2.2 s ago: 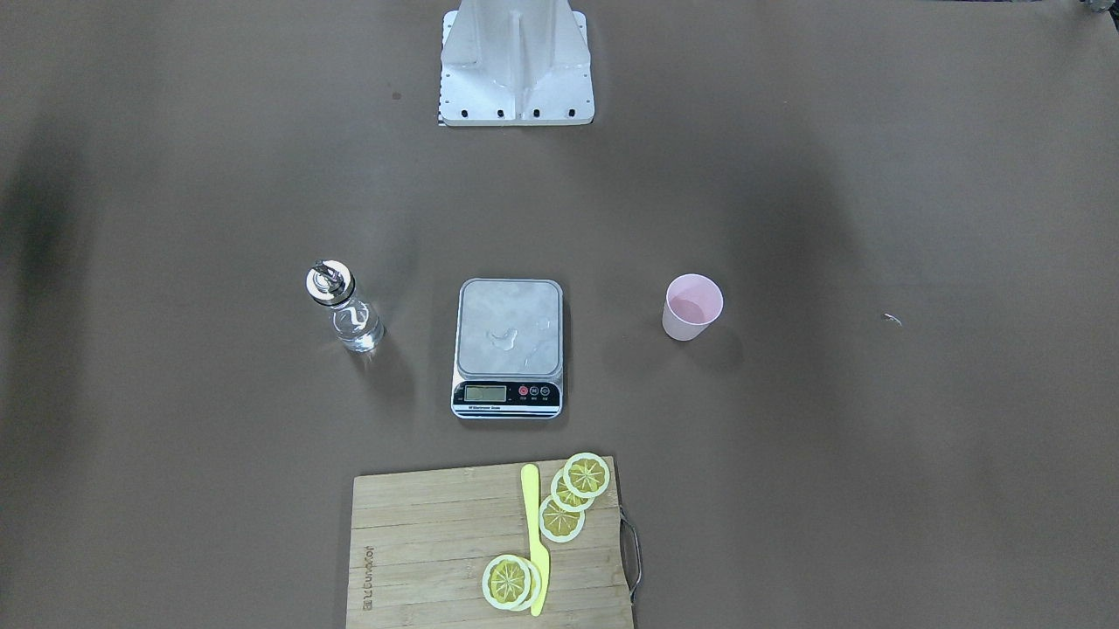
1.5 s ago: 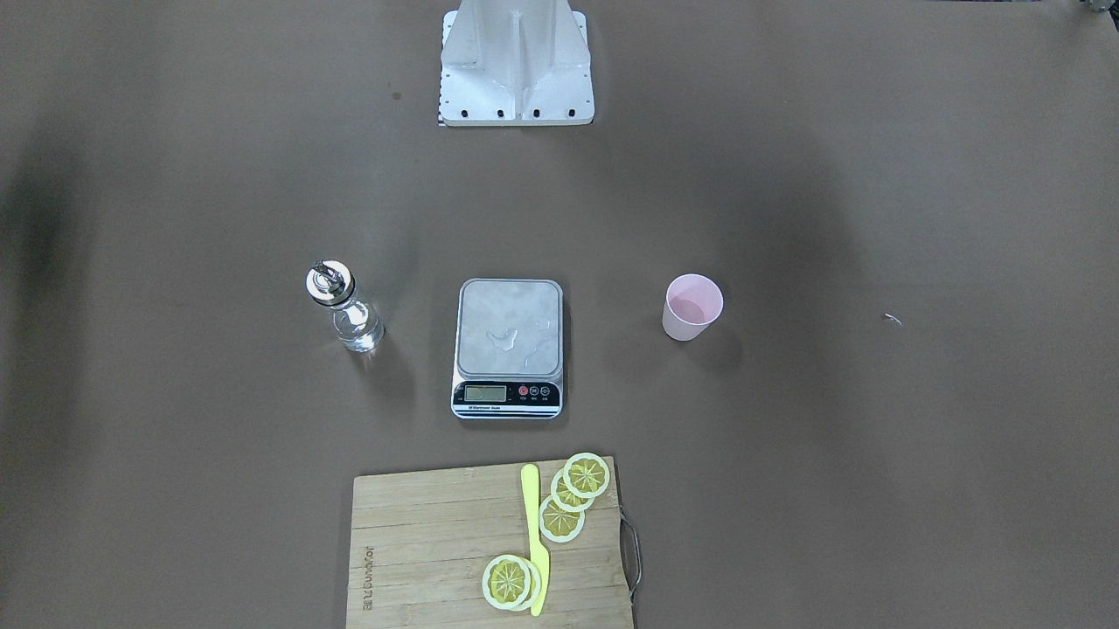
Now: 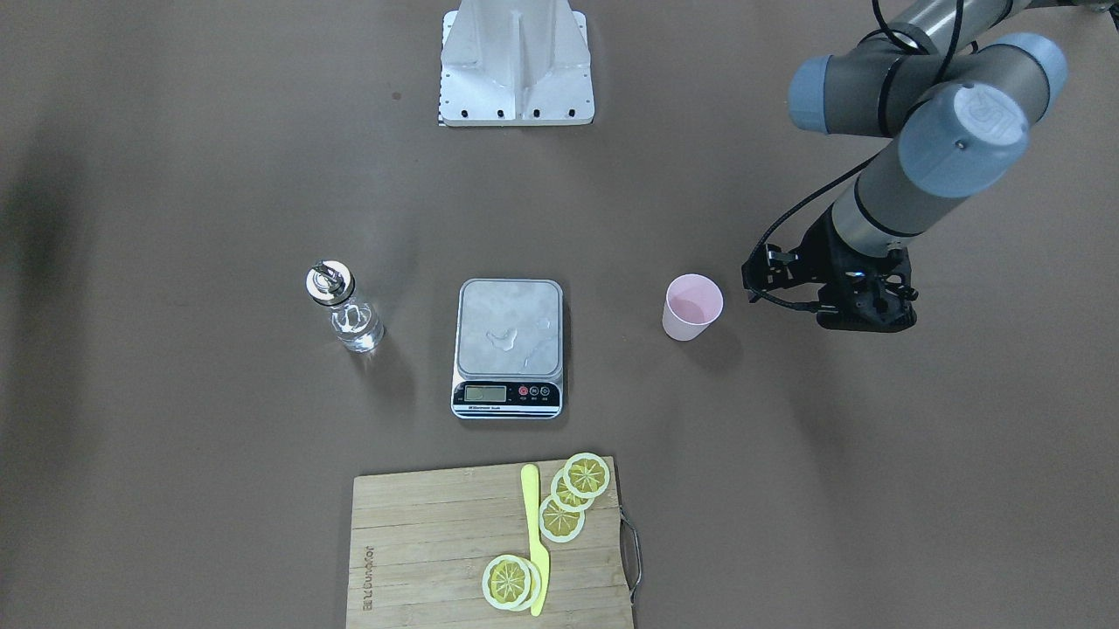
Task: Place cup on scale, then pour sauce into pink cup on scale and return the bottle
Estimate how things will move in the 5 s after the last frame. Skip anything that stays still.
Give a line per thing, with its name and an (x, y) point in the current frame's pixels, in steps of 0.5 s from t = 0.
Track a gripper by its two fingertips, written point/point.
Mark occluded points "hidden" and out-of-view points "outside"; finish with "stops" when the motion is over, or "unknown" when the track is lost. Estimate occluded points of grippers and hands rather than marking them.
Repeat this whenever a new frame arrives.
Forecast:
pink cup: (691, 308) (691, 308) (691, 308) (691, 308) (691, 308) (691, 308) (686, 308) (653, 304) (598, 298) (544, 292) (512, 294)
robot's left gripper: (819, 300)/(755, 295) (765, 290)/(713, 288) (748, 299)/(707, 296) (738, 301)/(705, 299) (732, 300)/(700, 297) (725, 303)/(705, 301) (715, 304)/(709, 304) (697, 302)/(695, 302) (647, 296)/(645, 297) (579, 275)/(577, 275) (540, 278)/(539, 279)

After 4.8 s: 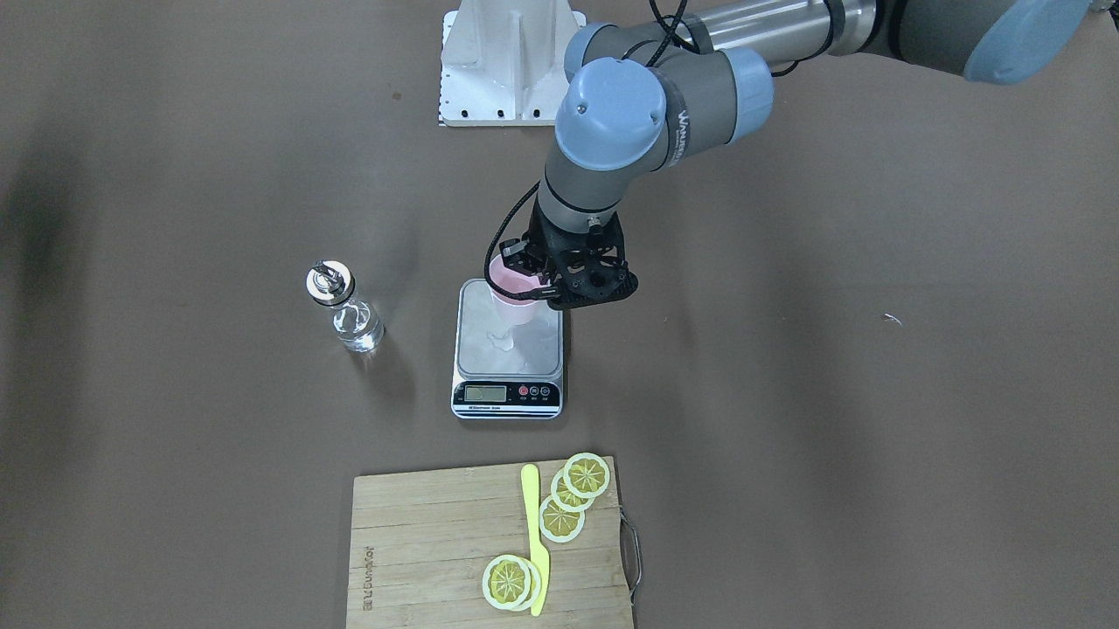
pink cup: (514, 288) (509, 302) (503, 309) (494, 301) stops
robot's left gripper: (547, 276)/(546, 276) (538, 289)/(537, 289) (532, 293)/(530, 294) (524, 288)/(523, 288) (539, 297)/(506, 300) (616, 283)/(550, 283) (752, 286)/(685, 278) (885, 277)/(818, 263) (916, 277)/(849, 261) (927, 280)/(860, 263) (931, 280)/(863, 264)
robot's right gripper: outside outside outside outside outside outside outside outside outside (85, 299)/outside (178, 278)/(91, 323)

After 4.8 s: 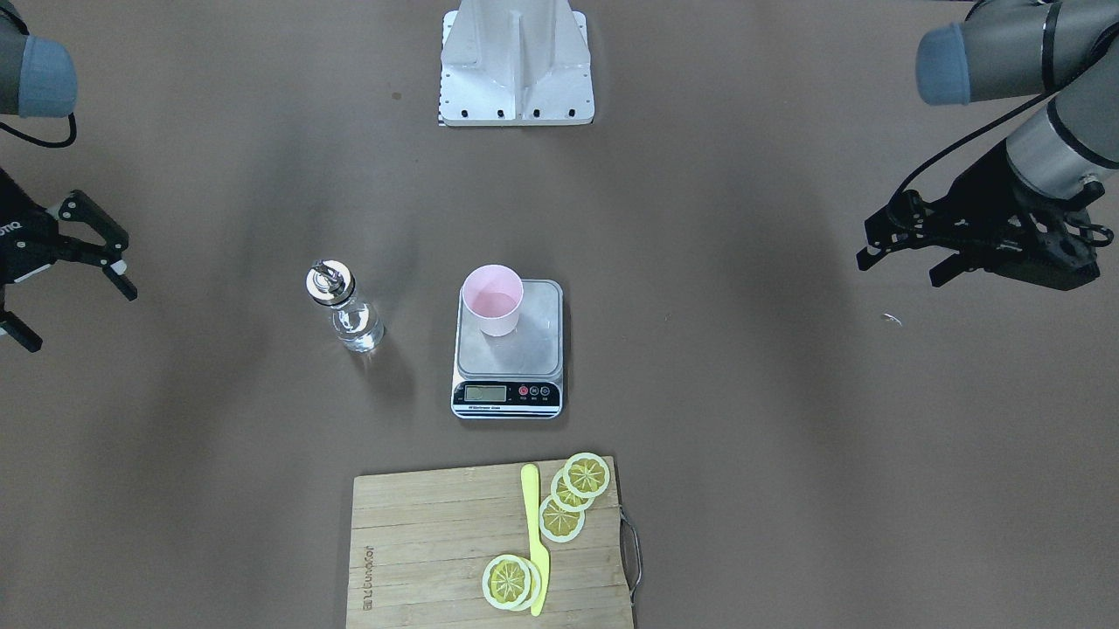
robot's right gripper: (132, 293)/(41, 339) (205, 257)/(122, 301) (247, 235)/(171, 276) (277, 224)/(210, 265) (313, 230)/(252, 267) (331, 240)/(272, 274) (356, 244)/(299, 277) (367, 255)/(311, 289) (355, 267)/(295, 300) (359, 274)/(298, 306) (373, 273)/(313, 305)

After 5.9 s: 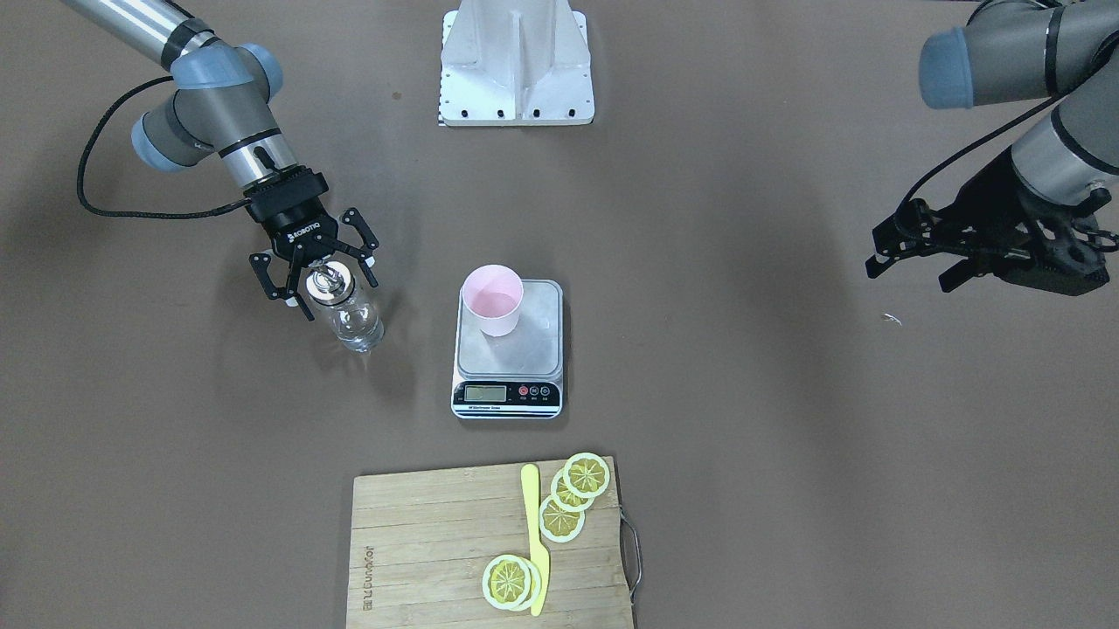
glass bottle with metal spout: (348, 311) (348, 311) (348, 311) (348, 311) (348, 311) (348, 311) (347, 310) (345, 308) (331, 308) (299, 309) (317, 300)
robot's left gripper: (939, 285)/(871, 271) (939, 286)/(870, 271) (939, 286)/(870, 271) (939, 285)/(870, 271) (939, 285)/(870, 271) (939, 286)/(871, 271) (939, 287)/(871, 272) (941, 287)/(872, 272) (943, 289)/(874, 273) (987, 291)/(917, 270) (1049, 288)/(977, 262)
robot's right gripper: (374, 288)/(316, 318) (375, 300)/(317, 329) (374, 305)/(320, 335) (385, 305)/(331, 336) (385, 308)/(332, 338) (386, 314)/(337, 342) (392, 319)/(349, 344) (387, 321)/(346, 345) (371, 320)/(327, 344) (335, 326)/(286, 348) (343, 324)/(295, 342)

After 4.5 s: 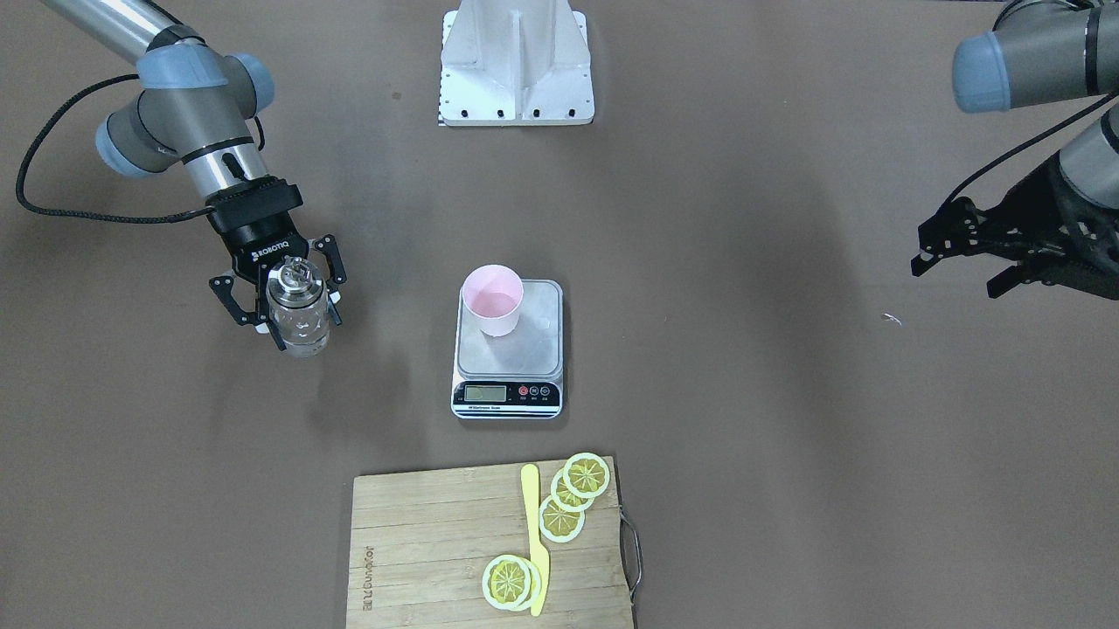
glass bottle with metal spout: (299, 309) (317, 300) (335, 291) (350, 285) (349, 293) (348, 301) (353, 305) stops
robot's left gripper: (987, 291)/(916, 270) (1049, 288)/(976, 262) (1100, 285)/(1023, 258) (1110, 280)/(1034, 253) (1115, 277)/(1039, 251) stops
robot's right gripper: (335, 326)/(286, 348) (342, 324)/(294, 342) (373, 316)/(332, 329) (351, 305)/(315, 316) (318, 316)/(282, 324) (331, 324)/(300, 331) (346, 326)/(319, 333) stops

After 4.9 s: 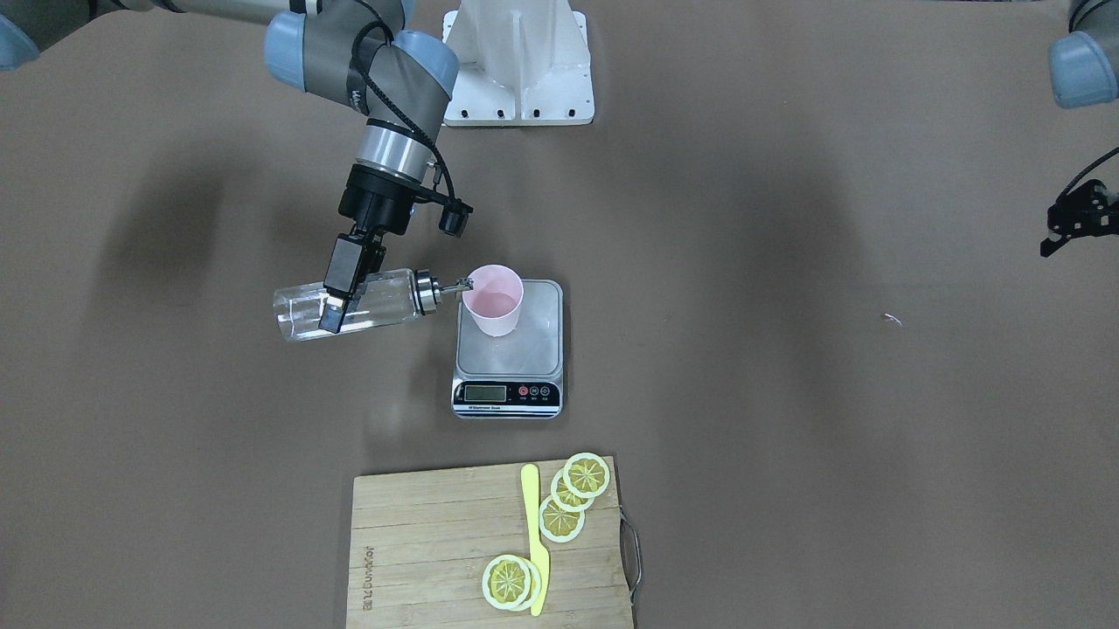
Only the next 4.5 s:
glass bottle with metal spout: (360, 304) (361, 302) (362, 301) (366, 297) (371, 293) stops
robot's right gripper: (340, 327)/(326, 331) (340, 325)/(327, 329) (337, 323)/(327, 326) (340, 323)/(331, 327) (348, 318)/(339, 321) (345, 310)/(332, 310) (342, 304)/(325, 303) (362, 306)/(334, 308) (383, 309)/(342, 316) (387, 310)/(337, 322)

